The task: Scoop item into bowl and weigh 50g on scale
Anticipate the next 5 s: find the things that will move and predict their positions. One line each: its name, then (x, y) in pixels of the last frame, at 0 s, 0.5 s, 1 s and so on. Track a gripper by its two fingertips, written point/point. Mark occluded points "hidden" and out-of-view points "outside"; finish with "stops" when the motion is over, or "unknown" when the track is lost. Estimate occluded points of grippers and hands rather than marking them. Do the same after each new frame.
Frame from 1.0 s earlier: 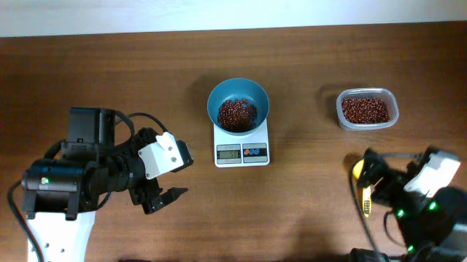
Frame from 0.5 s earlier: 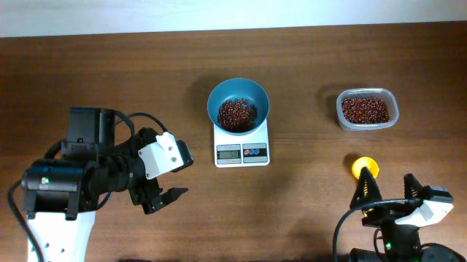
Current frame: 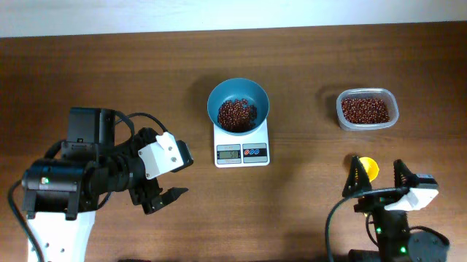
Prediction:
robot's left gripper: (172, 146)/(186, 188) (172, 146)/(186, 188) (172, 146)/(186, 188) (172, 146)/(186, 188) (172, 146)/(186, 188) (172, 146)/(186, 188) (172, 146)/(186, 188) (176, 143)/(191, 186) (150, 147)/(185, 182) (132, 160)/(174, 174) (136, 164)/(175, 174)
robot's right gripper: (355, 157)/(395, 160) (339, 152)/(378, 151) (328, 158)/(366, 154) stops

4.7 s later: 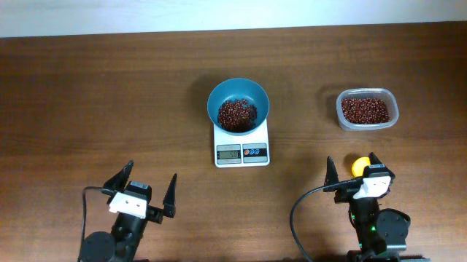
robot's left gripper: (134, 164)/(174, 176) (137, 165)/(176, 175) (129, 165)/(168, 170) stops

